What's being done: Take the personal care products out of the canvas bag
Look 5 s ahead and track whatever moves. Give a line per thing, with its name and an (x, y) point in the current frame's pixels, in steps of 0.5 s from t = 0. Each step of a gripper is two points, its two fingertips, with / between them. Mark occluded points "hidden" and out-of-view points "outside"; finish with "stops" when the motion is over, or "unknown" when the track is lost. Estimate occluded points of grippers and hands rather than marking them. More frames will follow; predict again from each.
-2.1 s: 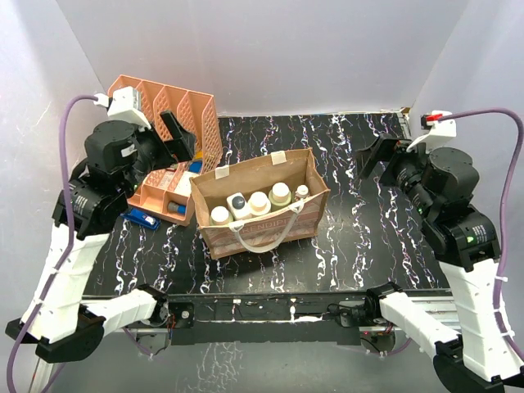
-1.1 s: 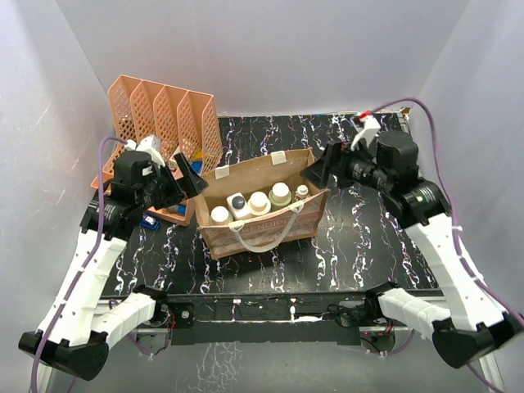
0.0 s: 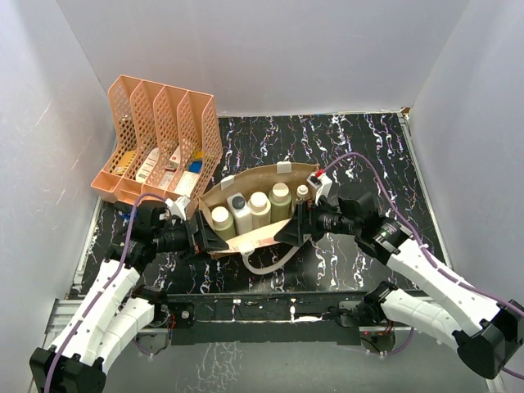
white bottle with dark cap: (241, 214) (241, 214) (241, 214) (241, 214) (241, 214) (241, 213) (245, 207) (256, 184) hidden hidden (392, 188)
robot's right gripper: (275, 236)/(292, 228) (244, 223)/(267, 211) (234, 218)/(256, 205) (234, 218)/(251, 208) (233, 214)/(247, 207) (234, 214)/(247, 207) (243, 201)/(258, 197) (263, 176)/(277, 176) (332, 125)/(353, 126) (374, 150)/(393, 153) (396, 169)/(411, 175)

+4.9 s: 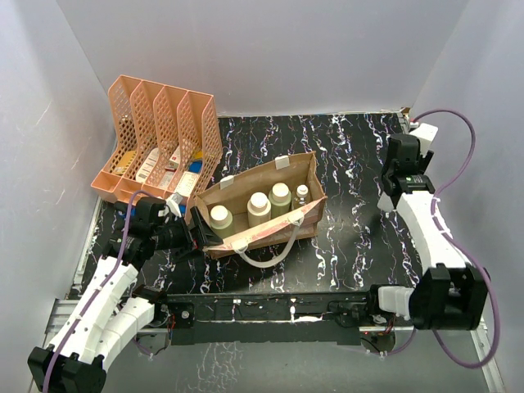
robot's right gripper: (398, 165)/(413, 171) (397, 168)/(411, 174) (399, 166)/(413, 172) (394, 165)/(414, 174) (385, 160)/(413, 172) (285, 147)/(312, 141) (221, 225)/(242, 205) (217, 231)/(237, 212) (211, 231)/(233, 212) (210, 225)/(228, 211) (211, 224)/(230, 211)

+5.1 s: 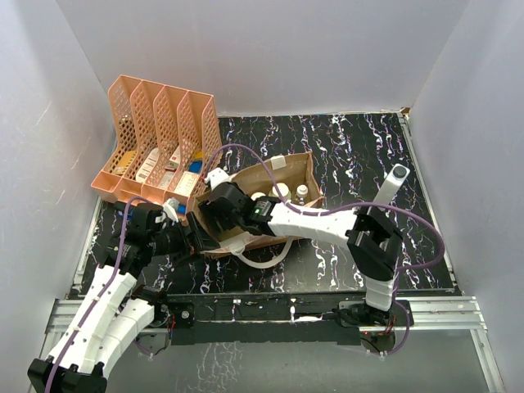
green bottle with cream cap: (222, 223) (226, 221) (235, 210) (254, 185) (293, 160) (344, 158) (358, 190) (370, 206) (370, 211) stops
robot's right gripper: (211, 223)/(230, 211) (217, 212)/(237, 205) (229, 197)/(248, 197) (254, 170)/(269, 175) (293, 146)/(310, 154) (348, 140)/(373, 150) (353, 179)/(378, 187) (365, 189)/(387, 198) (365, 198)/(387, 206) (364, 190)/(393, 201) (336, 165)/(365, 168)

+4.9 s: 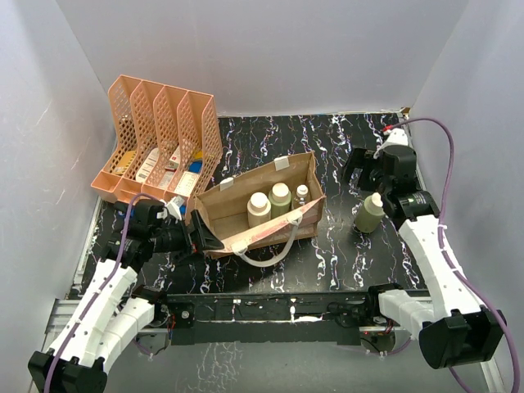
beige bottle with cream cap: (260, 211) (260, 211) (260, 211) (260, 211) (260, 211) (260, 211) (260, 211) (259, 211) (256, 210) (246, 210) (245, 200)
robot's left gripper: (203, 258)/(223, 245) (205, 262)/(224, 250) stops
robot's right gripper: (342, 170)/(373, 175) (272, 177)/(298, 167) (251, 220)/(276, 206) (266, 243)/(289, 232) (253, 218)/(280, 209) (251, 220)/(276, 212) (247, 219)/(272, 212) (248, 213)/(269, 209) (244, 213)/(265, 208) (235, 210)/(256, 204) (236, 202)/(257, 197)

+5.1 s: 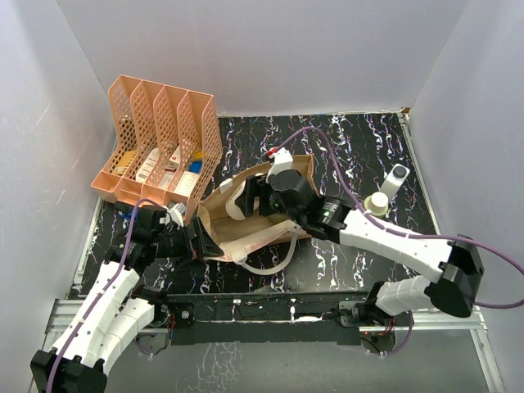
beige bottle with cream cap: (245, 198) (297, 181) (357, 201) hidden (355, 235) stops
robot's left gripper: (202, 264)/(223, 253) (201, 262)/(222, 251) (201, 262)/(222, 250) (200, 259)/(222, 247) (200, 259)/(222, 247) (199, 253)/(221, 241) (198, 247)/(219, 234) (198, 247)/(218, 236) (196, 252)/(217, 242) (197, 261)/(218, 251) (200, 266)/(220, 256)
robot's right gripper: (237, 199)/(259, 194) (288, 180)/(313, 177) (345, 199)/(373, 203) (345, 219)/(368, 229) (352, 223)/(372, 236) (351, 225)/(370, 238) (347, 217)/(374, 235) (323, 197)/(352, 203) (282, 200)/(305, 192) (277, 217)/(294, 210) (278, 228)/(298, 222)

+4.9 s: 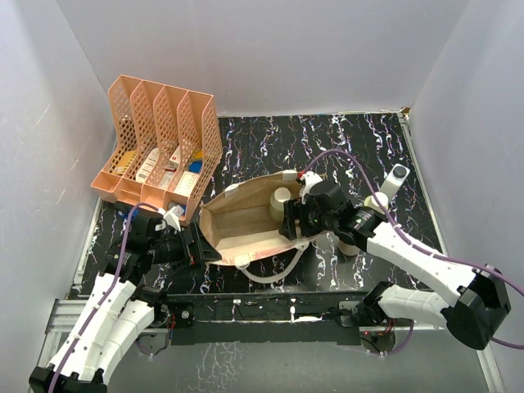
green bottle with cream cap: (281, 205) (280, 205) (280, 204) (280, 204) (279, 203) (278, 202) (272, 208) (258, 213) (264, 207) (279, 175) (318, 138)
robot's right gripper: (280, 231)/(299, 224) (260, 211)/(282, 204) (265, 194)/(287, 187) (271, 197)/(292, 192) (271, 192)/(288, 189) (271, 189)/(286, 187) (266, 198)/(281, 194) (254, 200)/(268, 199) (269, 193)/(280, 197) (296, 157)/(303, 165) (348, 109)/(350, 120)

